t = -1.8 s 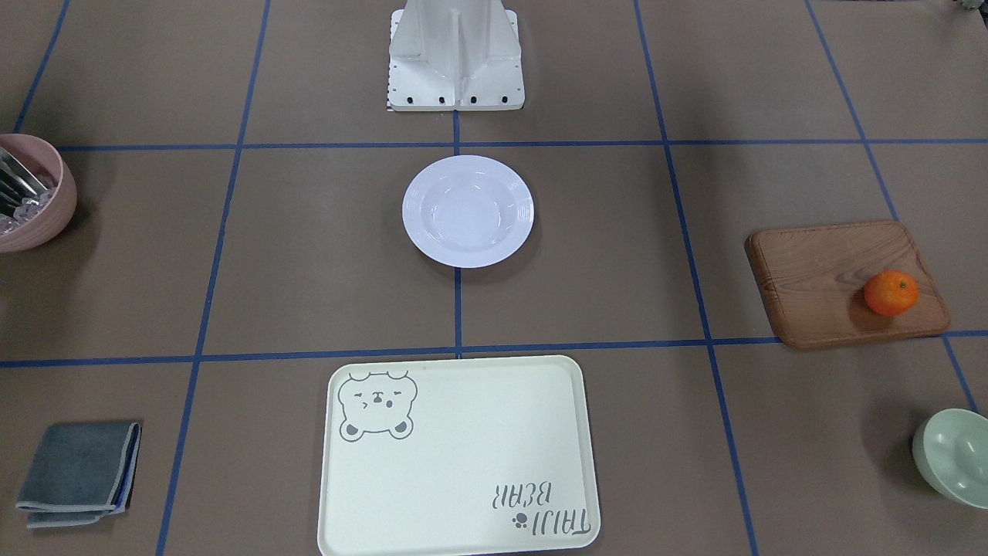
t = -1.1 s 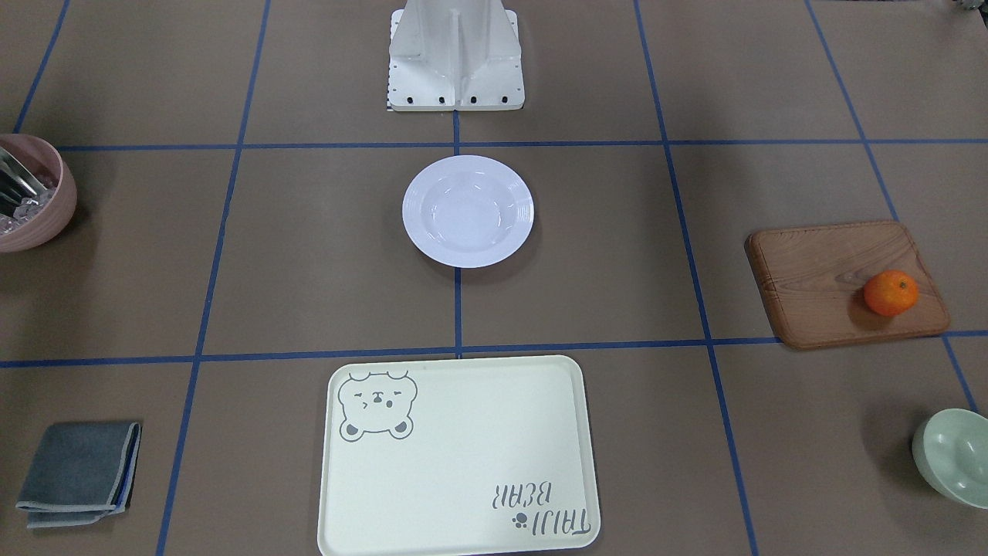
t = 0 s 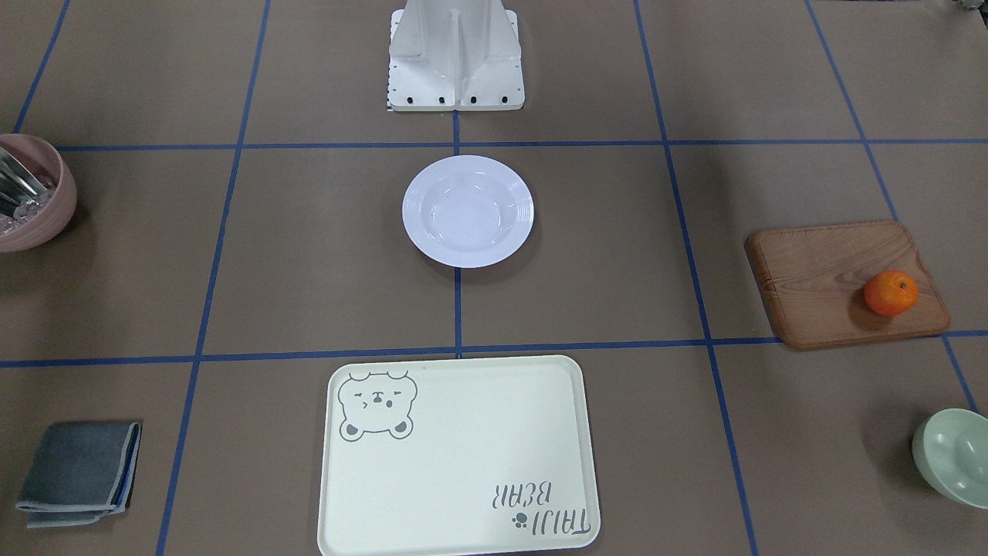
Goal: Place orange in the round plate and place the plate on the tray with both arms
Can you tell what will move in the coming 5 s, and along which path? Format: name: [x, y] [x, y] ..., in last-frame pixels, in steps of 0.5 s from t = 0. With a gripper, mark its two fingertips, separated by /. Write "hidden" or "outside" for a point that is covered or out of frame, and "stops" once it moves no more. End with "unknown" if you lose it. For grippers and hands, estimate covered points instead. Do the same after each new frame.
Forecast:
orange: [891, 293] [891, 293] [891, 293] [889, 293] [881, 290] [873, 286] [829, 277] [710, 257] [591, 236] [492, 219] [477, 215]
robot's left gripper: outside outside/[945, 255] [938, 285]/[883, 275] [917, 289]/[863, 280] [913, 298]/[860, 289] [898, 297]/[858, 289] [875, 289]/[833, 279] [783, 264]/[736, 262] [606, 229]/[562, 236] [505, 211]/[465, 220] [483, 206]/[445, 214]
robot's right gripper: outside outside [20, 264]/outside [20, 265]/outside [19, 265]/outside [19, 264]/outside [21, 264]/outside [41, 264]/outside [79, 260]/[26, 268] [85, 259]/[32, 267] [87, 258]/[34, 267]

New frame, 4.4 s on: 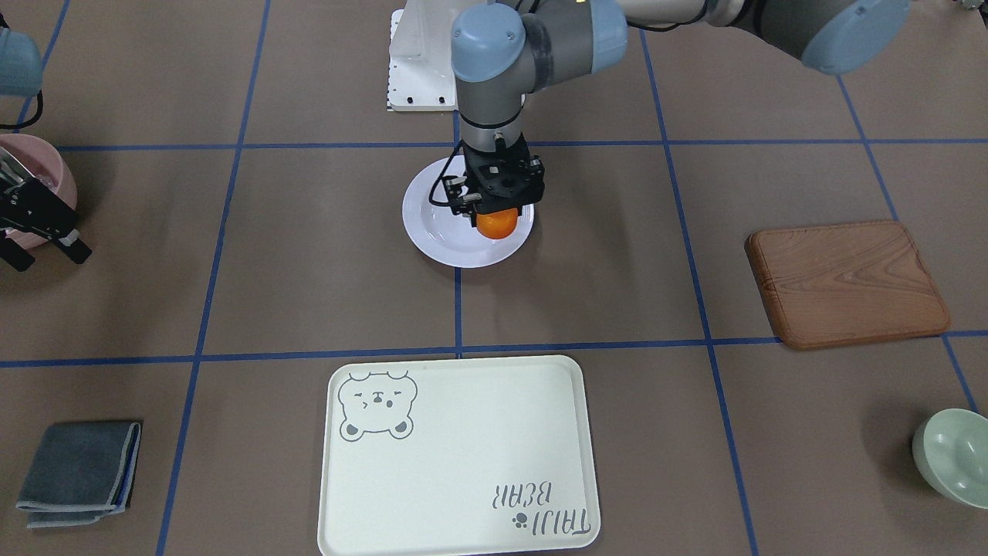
orange: [496, 219] [480, 216] [464, 213] stops
robot's left gripper: [518, 215]/[477, 225] [484, 205]/[446, 212] [482, 211]/[443, 218] [506, 201]/[454, 203] [623, 225]/[565, 223] [844, 265]/[775, 252] outside/[963, 231] outside outside stops
robot's right gripper: [85, 259]/[32, 268] [86, 258]/[33, 267] [90, 256]/[37, 265] [109, 247]/[62, 258] [160, 235]/[125, 244] [270, 220]/[241, 227] [355, 189]/[329, 197] [407, 150]/[385, 158] [427, 164]/[410, 168] [438, 169]/[422, 171] [444, 180]/[432, 181]

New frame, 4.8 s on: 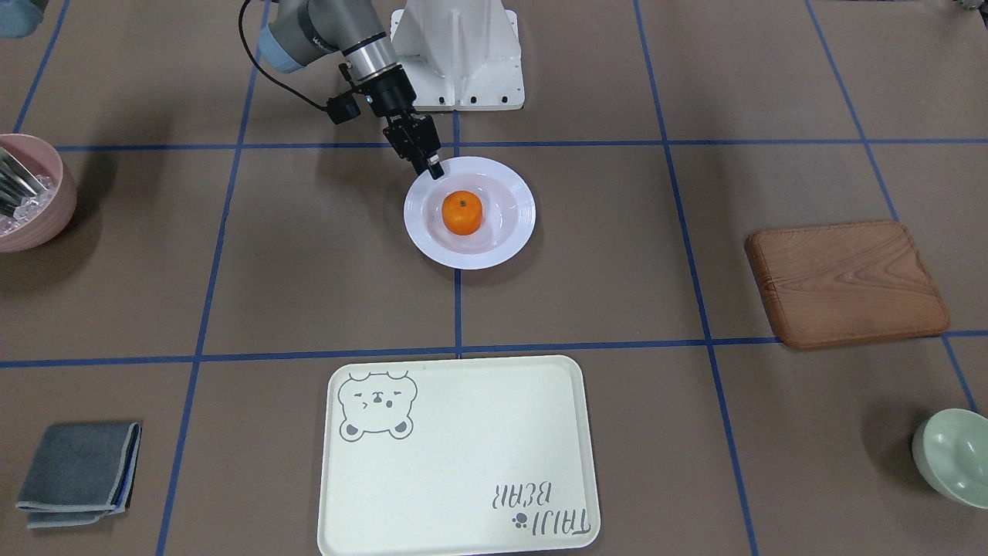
orange: [462, 213] [465, 218] [468, 223] [475, 245] [479, 284] [477, 359] [474, 433] [472, 479] [471, 493] [470, 490] [469, 482]
white round plate: [469, 212] [472, 216] [476, 221] [476, 232] [475, 262] [475, 336] [474, 410] [474, 455] [475, 468] stops
robot's right gripper: [439, 175]/[427, 177] [445, 186]/[435, 187] [439, 196]/[434, 196] [438, 203]/[436, 203] [433, 210]/[432, 210] [428, 234]/[428, 235] [436, 343]/[435, 343] [446, 409]/[446, 408] [449, 411]/[448, 408] [469, 365]/[454, 358] [457, 351]/[413, 343]

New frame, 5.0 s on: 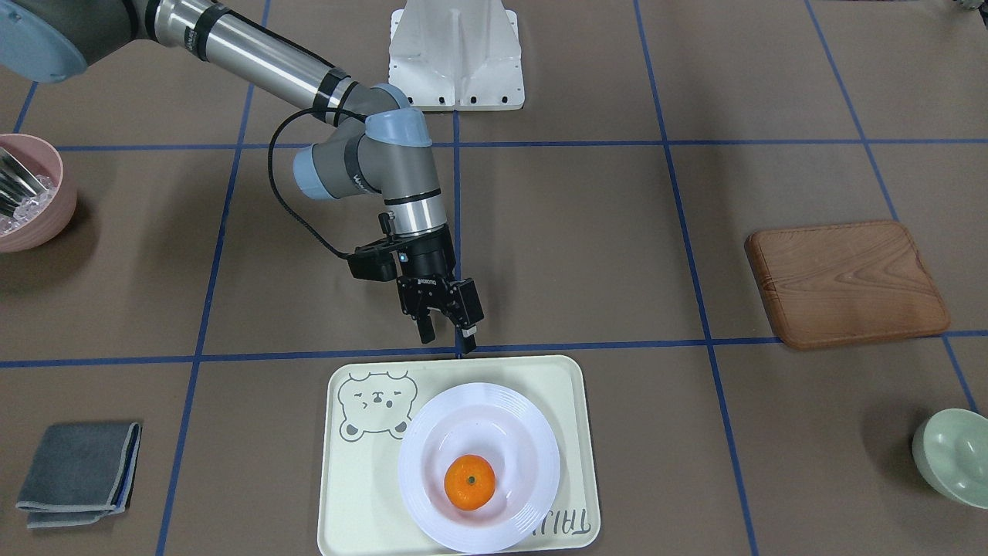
robot's right gripper: [461, 350]/[418, 343] [341, 342]/[277, 341] [70, 324]/outside outside outside outside outside outside outside outside outside

